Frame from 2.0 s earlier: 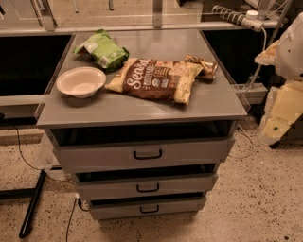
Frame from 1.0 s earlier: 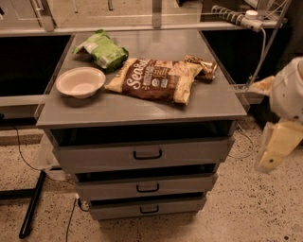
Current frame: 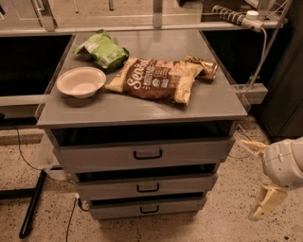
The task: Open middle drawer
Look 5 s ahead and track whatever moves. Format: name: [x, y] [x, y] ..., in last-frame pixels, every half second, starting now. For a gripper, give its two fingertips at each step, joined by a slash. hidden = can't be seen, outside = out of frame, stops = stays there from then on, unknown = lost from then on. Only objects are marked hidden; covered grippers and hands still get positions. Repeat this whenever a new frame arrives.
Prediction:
robot gripper: [236, 141]/[251, 219] [233, 143]/[249, 220] [225, 147]/[236, 218] [213, 153]/[219, 214] [210, 155]/[214, 213] [205, 160]/[209, 218] [198, 168]/[203, 225] [196, 169]/[199, 223] [193, 169]/[196, 221] [192, 166]/[192, 217] [190, 162]/[187, 209]

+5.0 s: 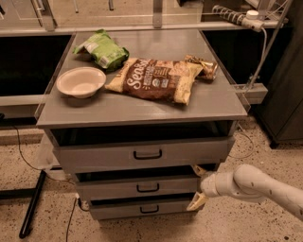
gray drawer with black handle: [147, 183] [147, 183] [147, 183] [147, 184] [147, 187] [147, 189] stops
robot gripper: [190, 162]/[187, 209] [189, 162]/[186, 206] [185, 164]/[182, 200] [179, 170]/[179, 190] [180, 178]/[181, 190] [183, 184]/[184, 192] [183, 182]/[184, 191] [184, 181]/[184, 195] [186, 178]/[187, 204] [191, 176]/[190, 211] [193, 180]/[192, 203]

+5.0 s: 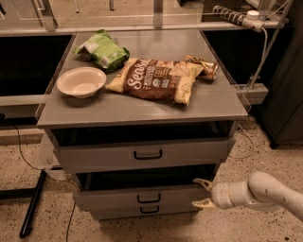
gray drawer with black handle: [147, 190] [148, 194] [148, 195] [148, 195] [148, 195] [148, 194] [148, 193] [148, 196] [148, 200] stops
robot gripper: [193, 180]/[192, 203] [193, 191]/[193, 204] [193, 193]/[194, 203] [193, 193]/[194, 203] [195, 189]/[197, 212] [198, 181]/[202, 225] [198, 181]/[201, 225] [196, 189]/[198, 215] [196, 199]/[198, 212] [198, 204]/[198, 215] [198, 205]/[198, 216]

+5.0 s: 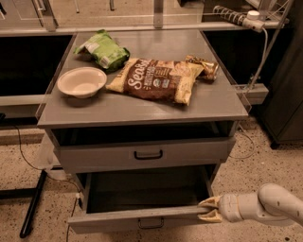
gray drawer with black handle: [148, 202] [148, 202] [148, 202] [148, 203] [148, 207] [148, 209] [148, 210] [148, 210] [149, 210] [149, 212] [149, 216]
robot gripper: [198, 205]/[198, 216] [198, 203]/[198, 218] [196, 199]/[200, 226] [196, 204]/[198, 220] [199, 212]/[199, 223] [201, 215]/[201, 228] [201, 216]/[201, 229] [201, 216]/[201, 229] [202, 215]/[203, 233] [204, 218]/[205, 239] [206, 229]/[207, 240]

